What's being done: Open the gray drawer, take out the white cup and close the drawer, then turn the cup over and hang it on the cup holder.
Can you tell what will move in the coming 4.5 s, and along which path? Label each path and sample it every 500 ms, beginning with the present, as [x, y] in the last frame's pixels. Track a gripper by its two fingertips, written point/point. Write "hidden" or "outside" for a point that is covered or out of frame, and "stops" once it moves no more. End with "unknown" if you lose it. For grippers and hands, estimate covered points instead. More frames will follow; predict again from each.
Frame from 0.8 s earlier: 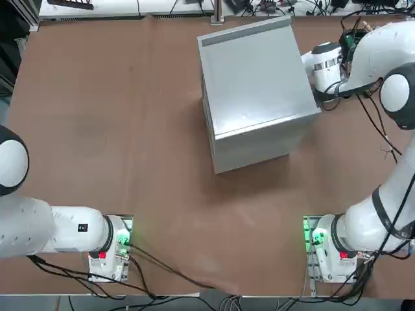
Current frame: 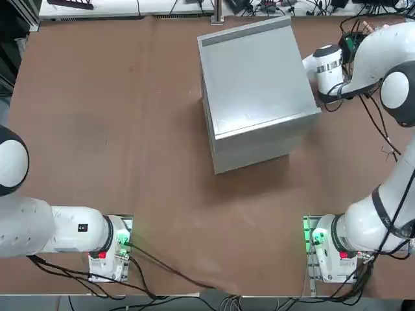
right gripper: [364, 52]/[377, 65] [364, 51]/[379, 66] [363, 49]/[381, 67] [370, 39]/[387, 55] [383, 30]/[397, 44] [389, 32]/[397, 45] [382, 33]/[395, 37] [373, 32]/[395, 26] [368, 31]/[391, 27] [364, 30]/[388, 28]

